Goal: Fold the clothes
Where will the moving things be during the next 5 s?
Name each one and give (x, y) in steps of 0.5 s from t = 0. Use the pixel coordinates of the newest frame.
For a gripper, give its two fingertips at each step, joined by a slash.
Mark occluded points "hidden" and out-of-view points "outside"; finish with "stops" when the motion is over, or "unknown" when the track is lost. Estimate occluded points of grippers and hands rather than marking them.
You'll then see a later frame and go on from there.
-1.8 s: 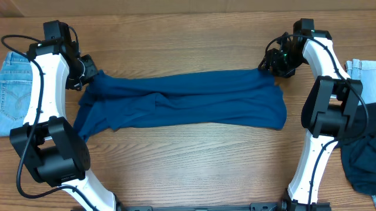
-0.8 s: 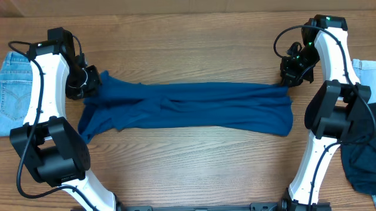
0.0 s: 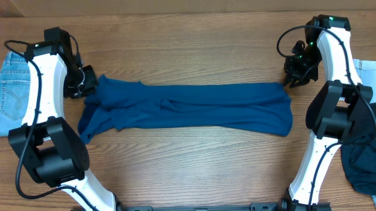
robot's left gripper: (90, 95)/(94, 93) (134, 71)/(137, 71) (138, 107)/(140, 107) (135, 106)/(135, 106) (133, 99)/(134, 99) (133, 99)/(134, 99) (133, 99)/(134, 99) (136, 97)/(136, 97) (130, 71)/(135, 71) stops
robot's right gripper: (283, 86)/(289, 87) (269, 81)/(274, 82) (266, 104)/(272, 105) (276, 103)/(281, 106) (294, 85)/(310, 95) (274, 106)/(292, 117) (267, 96)/(282, 106) (273, 97)/(274, 97) (305, 81)/(306, 81) (236, 85)/(236, 85) (210, 82)/(215, 83)

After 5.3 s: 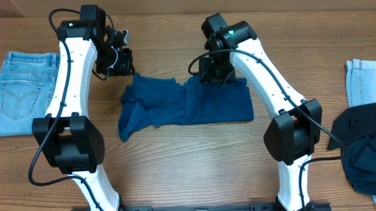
blue t-shirt: (184, 101) (184, 101) (184, 101) (184, 101) (167, 96) (148, 90) (146, 92) (145, 92) (144, 92) (143, 92) (154, 86)
robot's left gripper: (130, 73)/(135, 73) (126, 78)/(140, 77) (132, 108)/(148, 106) (140, 108)/(141, 108) (71, 85)/(71, 85) (147, 74)/(163, 78) (145, 79)/(153, 81) (134, 75)/(140, 75) (134, 90)/(140, 90) stops
robot's right gripper: (201, 84)/(213, 84) (260, 81)/(271, 83) (278, 80)/(289, 82) (278, 81)/(289, 83) (277, 81)/(287, 84) (277, 83)/(287, 85) (263, 82)/(268, 83) (178, 82)/(190, 79) (158, 86)/(173, 84) (163, 79)/(170, 78) (196, 67)/(197, 67)

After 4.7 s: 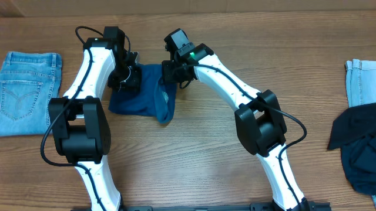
blue t-shirt: (143, 92) (160, 81) (174, 73) (174, 73) (175, 73) (177, 73) (176, 75) (173, 77) (171, 79) stops
robot's left gripper: (134, 90)/(140, 90) (133, 92)/(139, 92) (133, 89)/(139, 89) (134, 89)/(140, 89) (134, 89)/(140, 89) (135, 90)/(141, 90) (171, 43)/(172, 43) (168, 69)/(170, 69) (149, 58)/(158, 59) (142, 63)/(153, 65) (142, 63)/(153, 65)
robot's right gripper: (168, 79)/(168, 79) (203, 67)/(212, 68) (206, 50)/(214, 50) (193, 75)/(194, 75) (210, 69)/(216, 69) (225, 71)/(237, 71) (203, 48)/(203, 48) (203, 73)/(203, 73) (209, 61)/(210, 61) (170, 88)/(175, 86) (173, 102)/(181, 88)

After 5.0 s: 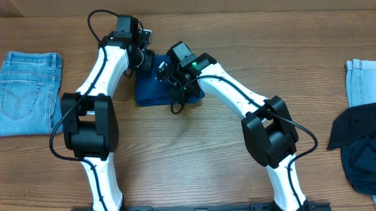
blue t-shirt: (170, 80) (170, 81) (171, 82) (172, 82) (172, 82) (171, 82) (171, 83) (163, 109) (157, 123) (157, 123) (158, 111)
robot's left gripper: (142, 63)/(153, 65) (142, 64)/(153, 66) (142, 68)/(153, 69) (145, 64)/(158, 66) (159, 95)/(169, 94) (154, 87)/(166, 88) (136, 39)/(154, 43) (133, 112)/(140, 113) (129, 106)/(142, 107) (124, 65)/(139, 63) (155, 140)/(172, 142)
robot's right gripper: (173, 102)/(181, 88) (180, 99)/(180, 99) (181, 104)/(184, 98) (178, 66)/(180, 65) (183, 94)/(184, 95) (199, 78)/(202, 79) (198, 84)/(200, 83) (222, 92)/(224, 91) (229, 90)/(231, 89) (215, 98)/(217, 97) (233, 93)/(234, 92)

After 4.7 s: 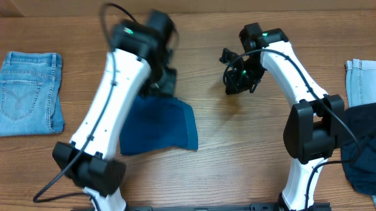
blue t-shirt: (157, 123) (158, 104) (160, 86) (164, 84) (167, 83) (171, 82) (120, 65) (70, 49) (19, 32) (21, 54) (23, 75)
robot's left gripper: (154, 95)/(169, 96) (146, 124)/(165, 124) (153, 83)/(170, 79) (123, 94)/(140, 85) (133, 87)/(149, 79) (146, 86)/(154, 83) (88, 64)/(91, 63) (10, 41)/(13, 39) outside (11, 55)/(13, 52) (1, 95)/(5, 86)
robot's right gripper: (226, 94)/(228, 94) (232, 93)/(234, 92) (231, 93)/(233, 92) (232, 96)/(234, 95) (232, 97)/(234, 96) (233, 98)/(235, 98) stops

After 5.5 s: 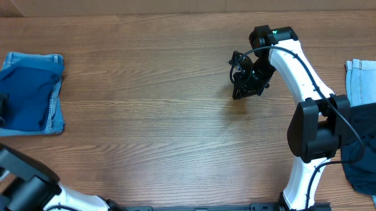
robot's left gripper: outside outside (15, 103)/(15, 102) (10, 82)/(18, 69) (101, 57)/(131, 57) (88, 74)/(124, 75) (80, 127)/(119, 126) (83, 137)/(121, 135) stops
robot's right gripper: (233, 100)/(235, 99) (233, 99)/(235, 98) (233, 100)/(236, 100) (232, 98)/(236, 98) (235, 71)/(258, 72) (277, 45)/(309, 49) (273, 132)/(306, 134) (274, 134)/(308, 137) (270, 133)/(304, 127) (263, 121)/(294, 117) (263, 120)/(295, 117)

